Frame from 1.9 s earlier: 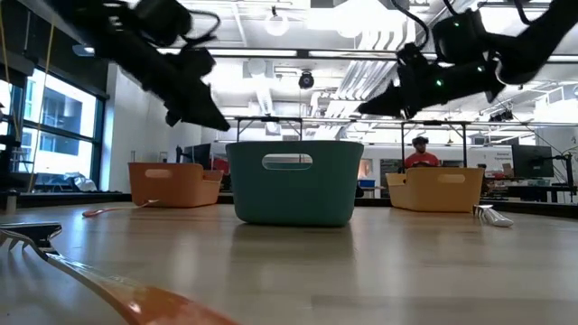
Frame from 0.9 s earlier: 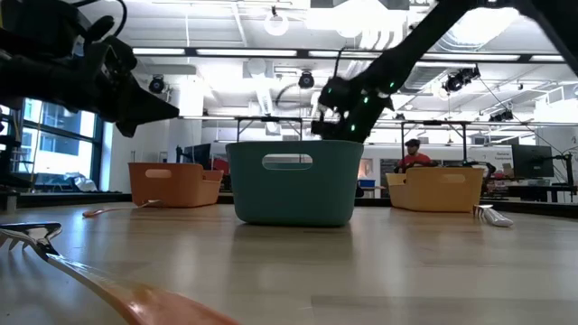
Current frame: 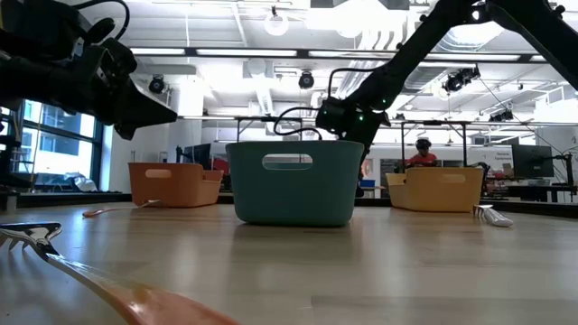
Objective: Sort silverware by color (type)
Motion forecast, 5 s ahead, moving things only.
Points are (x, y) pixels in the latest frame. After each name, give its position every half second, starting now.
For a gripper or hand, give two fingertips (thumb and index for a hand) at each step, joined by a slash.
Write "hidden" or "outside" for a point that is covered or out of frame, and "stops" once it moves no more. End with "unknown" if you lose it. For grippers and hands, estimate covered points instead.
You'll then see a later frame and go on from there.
gray-handled fork: (491, 216) (491, 216) (491, 216) (491, 216) (491, 216) (491, 216) (491, 216) (491, 216) (486, 216) (460, 216) (433, 216)
robot's right gripper: (330, 212)/(331, 212) (330, 209)/(330, 209) (350, 151)/(350, 151) (426, 176)/(426, 176) (436, 193)/(436, 193) (432, 176)/(440, 177) (415, 141)/(416, 141) (438, 159)/(441, 160) (479, 204)/(501, 207) (484, 218)/(489, 219) (384, 156)/(384, 156)

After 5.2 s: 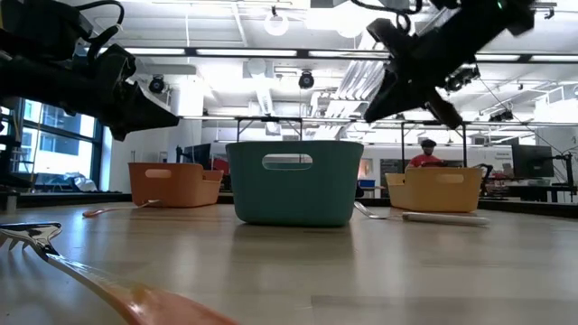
gray-handled fork: (423, 216) (423, 216) (432, 217) (382, 148) (332, 79) hidden hidden hidden hidden hidden hidden
robot's left gripper: (179, 122)/(179, 122) (179, 122)/(179, 121) (179, 122)/(179, 122) (179, 122)/(179, 122) (179, 123)/(179, 123) (178, 124)/(178, 124) (179, 123)/(179, 123) (182, 110)/(182, 110) (243, 98)/(243, 98) (284, 155)/(286, 154) (304, 190)/(304, 190)
robot's right gripper: (365, 121)/(365, 121) (402, 208)/(413, 209) (429, 225)/(430, 225) (426, 179)/(426, 179) (314, 96)/(314, 97) (297, 166)/(298, 167) (290, 131)/(297, 140) (354, 124)/(354, 124) (377, 110)/(377, 110) (382, 121)/(382, 121) (383, 122)/(383, 122)

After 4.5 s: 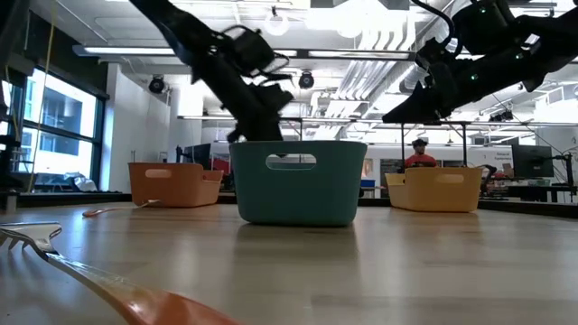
red-handled fork: (101, 283) (101, 283) (101, 283) (101, 283) (101, 283) (101, 283) (101, 283) (101, 283) (99, 283) (91, 285) (83, 286)
human hand: outside outside outside outside outside (148, 210)/(189, 220) (143, 226)/(181, 235) (130, 240)/(162, 252) (111, 246)/(139, 258) (65, 215)/(95, 227) (20, 184)/(52, 196)
robot's left gripper: (284, 155)/(286, 154) (304, 190)/(304, 190) (297, 193)/(297, 193) (297, 172)/(297, 172) (308, 190)/(308, 190) (303, 198)/(303, 198) (305, 196)/(305, 196) (300, 199)/(300, 199) (304, 198)/(304, 198) (303, 199)/(303, 199) (278, 202)/(278, 202)

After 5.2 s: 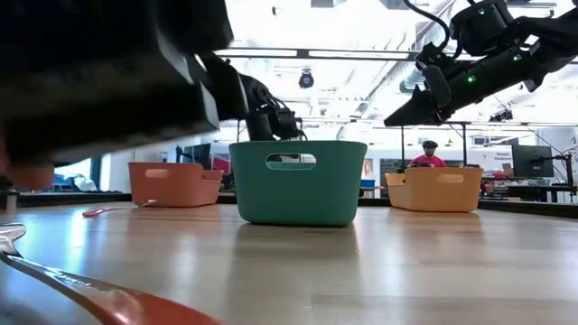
red-handled fork: (79, 287) (79, 287) (79, 287) (65, 292) (50, 296) stops
dark metal fork: hidden hidden hidden hidden hidden (241, 134) (216, 137) (190, 157) (185, 162) (185, 162) hidden
human hand: (2, 172)/(34, 183) (34, 124)/(118, 153) (48, 221)/(139, 232) (33, 180)/(122, 186) (38, 84)/(119, 97) outside outside outside outside outside outside
robot's left gripper: (275, 198)/(275, 198) (285, 189)/(285, 189) (289, 199)/(285, 201) (282, 209)/(282, 209) (275, 170)/(275, 170) (239, 133)/(239, 133) (220, 133)/(220, 133) (185, 156)/(185, 156) (182, 157)/(181, 157) (182, 158)/(182, 158) (187, 158)/(183, 159)

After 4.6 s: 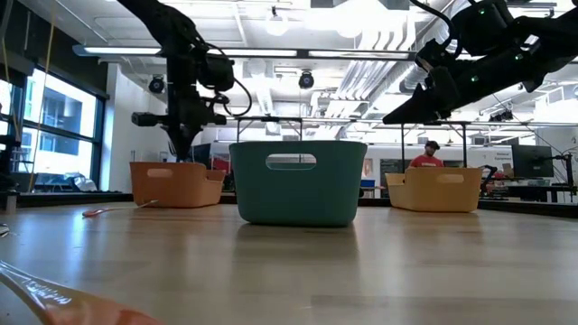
red-handled fork: (117, 209) (117, 209) (117, 209) (117, 209) (117, 209) (137, 209) (186, 167) (233, 122) (261, 73) (265, 71) (266, 66)
robot's left gripper: (183, 158)/(182, 158) (191, 158)/(187, 158) (204, 130)/(204, 130) (180, 116)/(180, 116) (120, 178)/(131, 180) (135, 213)/(148, 213) (171, 197)/(171, 197) (250, 113)/(250, 113) (273, 62)/(273, 62) stops
robot's right gripper: (383, 122)/(383, 122) (382, 120)/(382, 120) (382, 120)/(382, 120) (382, 119)/(382, 119) (383, 121)/(383, 121) (382, 121)/(382, 121) (379, 113)/(379, 113) (341, 88)/(341, 89) (275, 48)/(276, 66) (267, 53)/(267, 54) (265, 45)/(265, 45)

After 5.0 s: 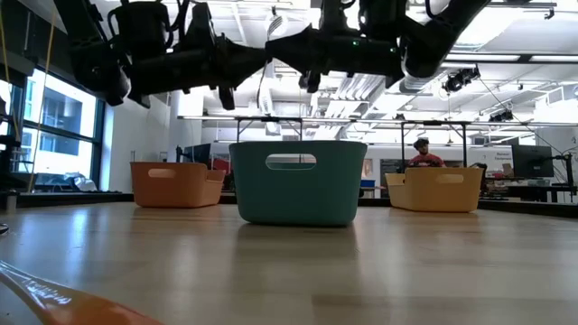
red-handled fork: (266, 66) (339, 85) (403, 112) (429, 160) (440, 170) hidden hidden hidden hidden hidden hidden
robot's left gripper: (273, 59)/(273, 58) (275, 81)/(274, 74) (275, 81)/(275, 77) (275, 81)/(275, 78) (275, 85)/(275, 82) (250, 127)/(250, 126) (178, 180)/(178, 180) outside outside outside (166, 161)/(166, 161)
robot's right gripper: (265, 45)/(265, 45) (300, 44)/(300, 44) (401, 103)/(401, 103) (425, 165)/(425, 165) (418, 172)/(421, 173) (382, 131)/(383, 131) (358, 109)/(358, 109) (353, 98)/(353, 98) (353, 96)/(353, 96) (353, 97)/(353, 97) (350, 117)/(350, 117)

